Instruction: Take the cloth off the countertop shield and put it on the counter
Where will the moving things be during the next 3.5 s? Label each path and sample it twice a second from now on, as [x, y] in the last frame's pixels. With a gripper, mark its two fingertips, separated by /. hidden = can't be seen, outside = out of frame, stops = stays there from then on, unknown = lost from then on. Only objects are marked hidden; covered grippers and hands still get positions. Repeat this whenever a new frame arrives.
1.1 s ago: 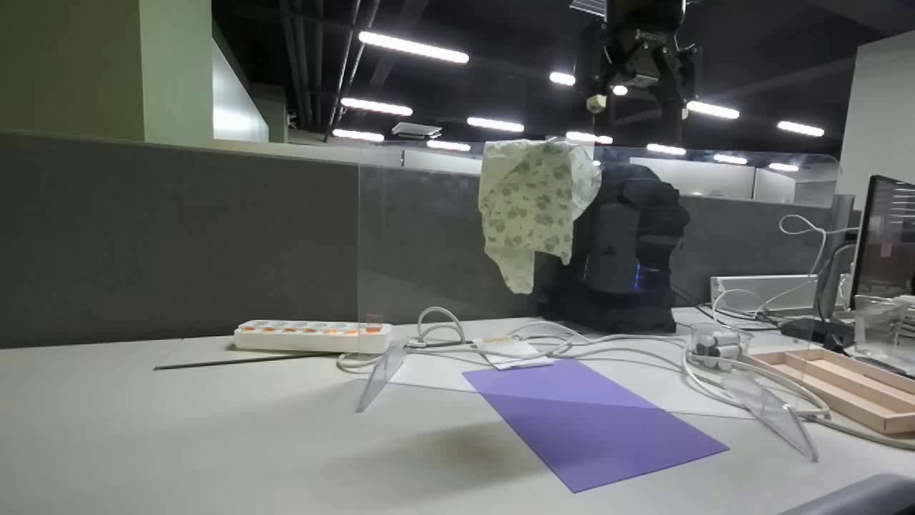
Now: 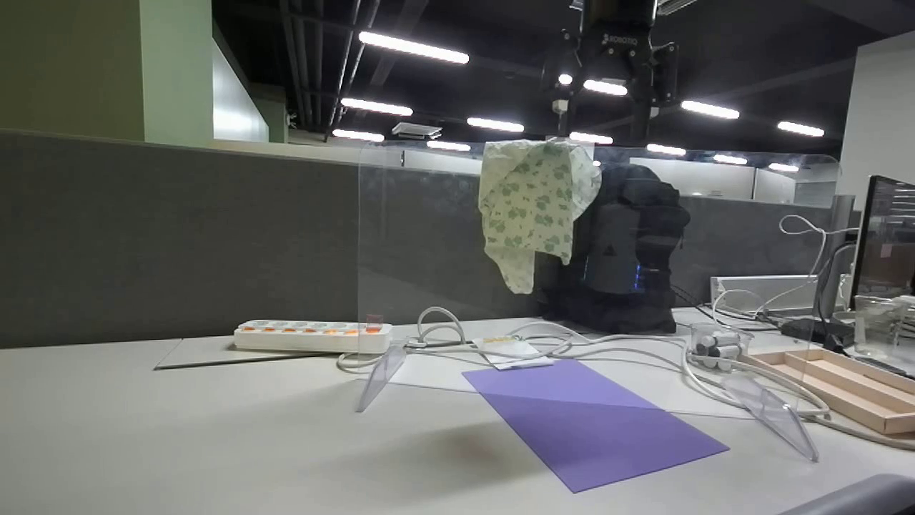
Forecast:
green patterned cloth: [532, 205] [532, 205] [532, 205] [531, 205] [530, 206] [523, 222] [520, 310] [519, 382]
black robot gripper: [560, 139]/[639, 145] [538, 136]/[607, 140] [538, 141]/[588, 144] [543, 148]/[567, 150] [545, 149]/[549, 149] [506, 162]/[511, 162] [483, 199]/[490, 201] [479, 225]/[486, 227]

